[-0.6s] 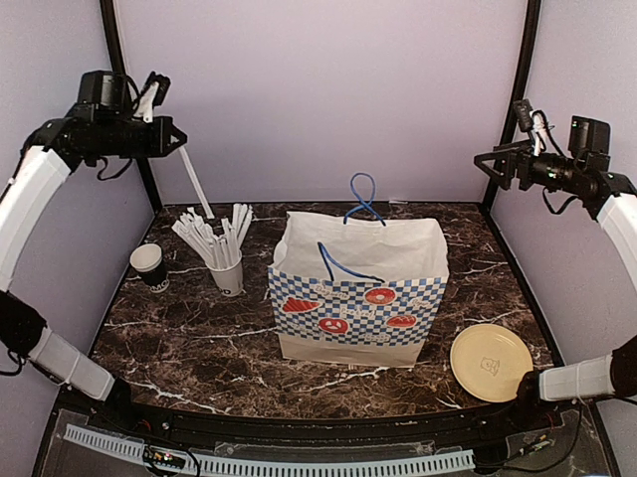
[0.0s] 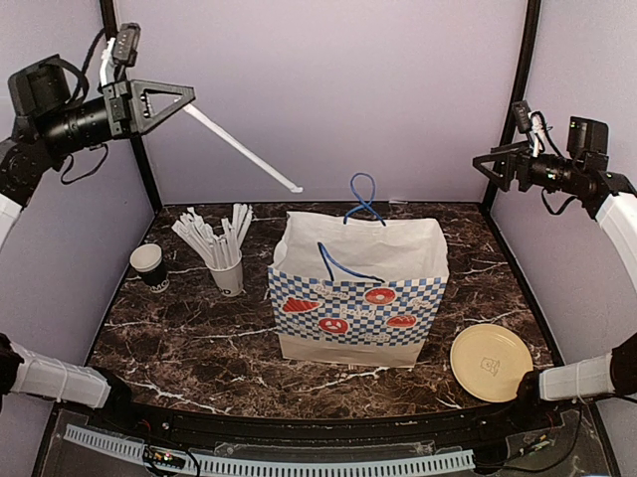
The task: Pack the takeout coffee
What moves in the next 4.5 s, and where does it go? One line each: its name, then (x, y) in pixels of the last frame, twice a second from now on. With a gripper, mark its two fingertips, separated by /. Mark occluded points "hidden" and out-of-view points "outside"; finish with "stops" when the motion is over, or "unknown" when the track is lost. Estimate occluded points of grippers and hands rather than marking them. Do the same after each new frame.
white wrapped straw: (242, 148) (296, 198) (350, 247) (404, 297) stops
white wrapped straw: (208, 252) (208, 252) (208, 252) (208, 252) (208, 252) (208, 252) (193, 230) (191, 185) (289, 201) (351, 258)
robot's left gripper: (194, 95)/(194, 95) (352, 193)/(354, 193) (300, 168)/(325, 175) (176, 204)/(194, 206) (178, 229)/(193, 230) (185, 236)/(192, 237) (172, 219)/(173, 219) (134, 155)/(135, 155) (250, 186)/(250, 185) (336, 247)/(343, 248)
robot's right gripper: (474, 162)/(492, 152) (474, 162)/(492, 152) (474, 165)/(491, 153) (473, 170)/(490, 158) (472, 171)/(489, 158) (472, 172)/(489, 159) (471, 173)/(487, 161) (470, 178)/(487, 165) stops

